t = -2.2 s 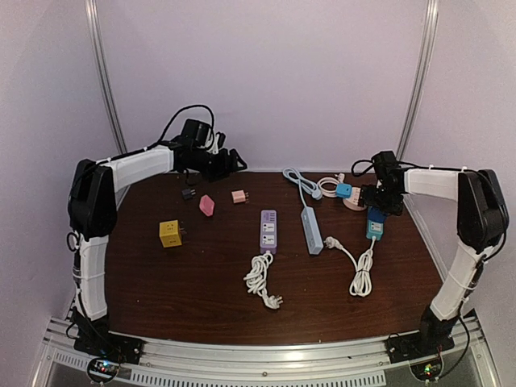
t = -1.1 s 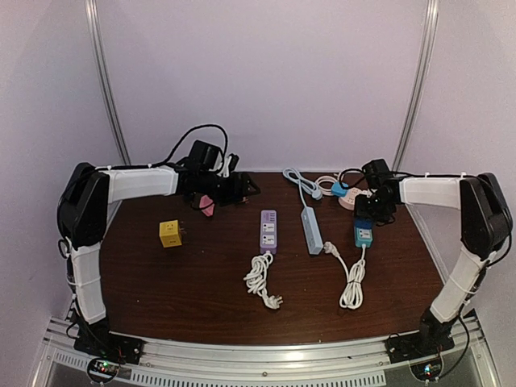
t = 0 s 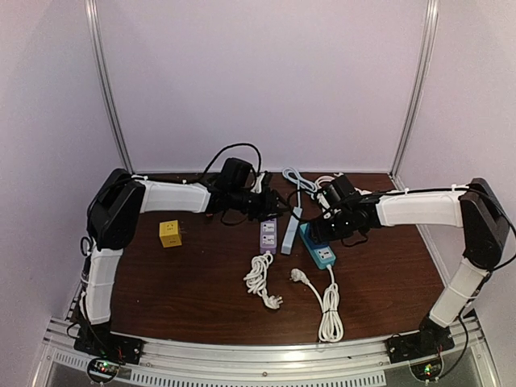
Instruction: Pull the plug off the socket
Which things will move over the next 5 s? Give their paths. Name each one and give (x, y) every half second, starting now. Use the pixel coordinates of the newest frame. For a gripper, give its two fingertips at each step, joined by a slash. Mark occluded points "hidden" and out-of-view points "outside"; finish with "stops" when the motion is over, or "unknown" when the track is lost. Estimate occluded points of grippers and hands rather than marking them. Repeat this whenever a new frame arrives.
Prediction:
dark blue cube adapter: (318, 235) (329, 246) (331, 247) stops
teal power strip: (318, 246) (329, 257) (331, 257) stops
robot's left gripper: (283, 214)/(291, 209) (312, 227)/(316, 223) (320, 230)/(323, 228) (323, 237)/(326, 235) (322, 240)/(324, 239) stops
robot's right gripper: (310, 235)/(328, 232) (320, 247)/(338, 243) (320, 245)/(345, 241) (322, 243)/(345, 239) stops

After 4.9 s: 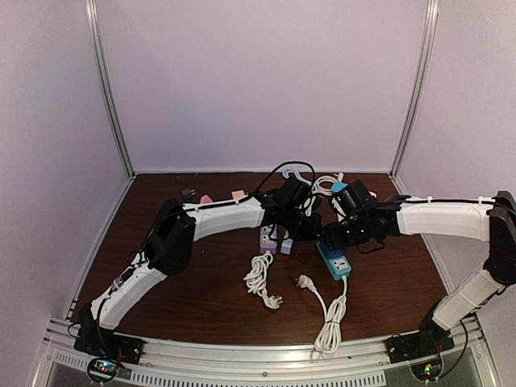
dark blue cube adapter: (334, 244) (333, 243) (346, 228) (365, 217) (365, 225) (373, 234) stops
robot's left gripper: (324, 240)/(325, 240) (324, 241)/(325, 240) (324, 242)/(326, 242) (310, 217)/(312, 217) (276, 181)/(278, 181) (272, 191)/(275, 190) stops
robot's right gripper: (324, 241)/(342, 237) (325, 237)/(343, 232) (340, 221)/(359, 220) (362, 207)/(377, 214) (365, 214)/(375, 226) (370, 219)/(383, 237) (371, 197)/(387, 216) (368, 190)/(380, 207) (365, 191)/(374, 207) (366, 190)/(372, 199) (365, 189)/(367, 192)

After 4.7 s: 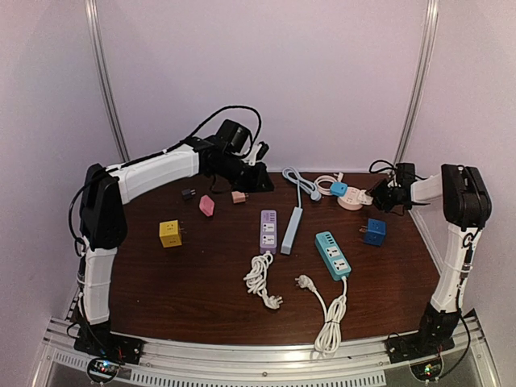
round pink socket: (351, 199) (341, 200) (325, 204) (309, 213) (307, 219) (305, 220) (303, 221) stops
white plug adapter: (365, 198) (355, 197) (340, 199) (324, 207) (322, 214) (321, 217) (318, 222) (315, 223) stops
bright blue plug adapter: (339, 189) (328, 190) (311, 195) (293, 206) (291, 213) (290, 212) (290, 211) (289, 210) hidden hidden hidden
robot's left gripper: (270, 190)/(273, 189) (270, 189)/(273, 189) (271, 188)/(274, 188) (276, 194)/(279, 193) (293, 207)/(296, 207) (294, 211)/(296, 210) (295, 212)/(297, 212) (295, 217)/(296, 217) (298, 219)/(300, 219) stops
robot's right gripper: (366, 192)/(370, 199) (362, 188)/(364, 192) (341, 192)/(343, 195) (321, 203)/(324, 205) (322, 207)/(325, 209) (320, 213)/(325, 218) (317, 217)/(324, 223) (318, 218)/(322, 223) (318, 216)/(320, 220) stops

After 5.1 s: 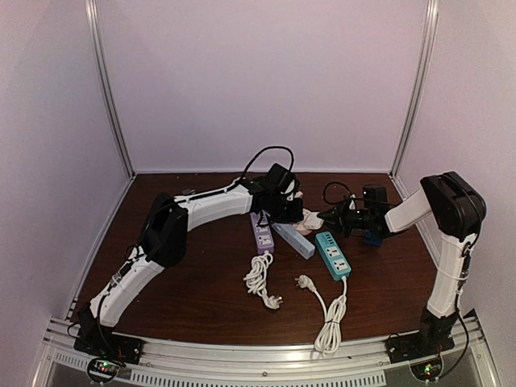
white plug adapter: (314, 221) (314, 221) (314, 220) (314, 219) (312, 219) (311, 212) (312, 203) (330, 201) (352, 204) (357, 212) (356, 217)
robot's left gripper: (301, 220)/(302, 220) (301, 220)/(303, 220) (302, 220)/(304, 220) (303, 220)/(304, 220) (302, 221)/(303, 221) (301, 220)/(302, 220) (300, 221)/(301, 221) (302, 221)/(304, 221) (294, 216)/(297, 216) (275, 206)/(279, 206) (276, 200)/(281, 200)
robot's right gripper: (317, 215)/(318, 218) (318, 215)/(319, 219) (319, 214)/(320, 218) (317, 213)/(319, 217) (316, 213)/(317, 217) (315, 210)/(316, 214) (314, 197)/(315, 200) (332, 195)/(335, 197) (353, 194)/(357, 195) (355, 203)/(362, 203) (346, 208)/(356, 208)

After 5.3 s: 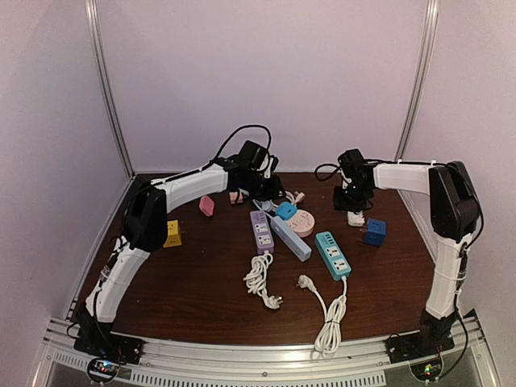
round pink socket: (300, 223) (300, 223) (302, 223) (306, 224) (309, 225) (311, 225) stops
bright blue plug adapter: (286, 210) (286, 210) (288, 212) (293, 211) (296, 211) (298, 211) stops
robot's left gripper: (279, 197)/(285, 196) (275, 208)/(289, 206) (282, 214)/(291, 211) (289, 213)/(296, 211) (294, 214)/(298, 213) (296, 216)/(300, 214) stops
robot's right gripper: (335, 208)/(345, 209) (313, 210)/(323, 213) (308, 225)/(317, 227) (305, 216)/(314, 220) (312, 216)/(315, 218) (315, 220)/(315, 220) stops

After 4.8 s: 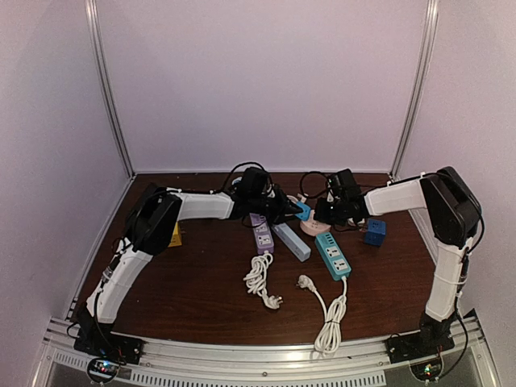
bright blue plug adapter: (302, 211) (301, 212) (300, 212) (300, 212) (299, 212) (300, 209) (299, 201) (284, 187) (244, 203) (216, 224) (212, 230)
robot's left gripper: (300, 215)/(302, 212) (298, 216)/(301, 214) (298, 216)/(301, 214) (298, 216)/(301, 213) (298, 216)/(300, 214) (295, 215)/(298, 213) (302, 197)/(304, 194) (281, 191)/(284, 189) (239, 204)/(243, 204) (209, 223)/(214, 224) (210, 231)/(214, 233)
robot's right gripper: (317, 218)/(317, 218) (312, 220)/(312, 220) (310, 220)/(310, 220) (309, 220)/(309, 220) (309, 220)/(309, 220) (307, 219)/(307, 219) (306, 219)/(306, 219) (308, 220)/(309, 220) (310, 204)/(315, 206) (314, 195)/(324, 199) (318, 188)/(334, 194)

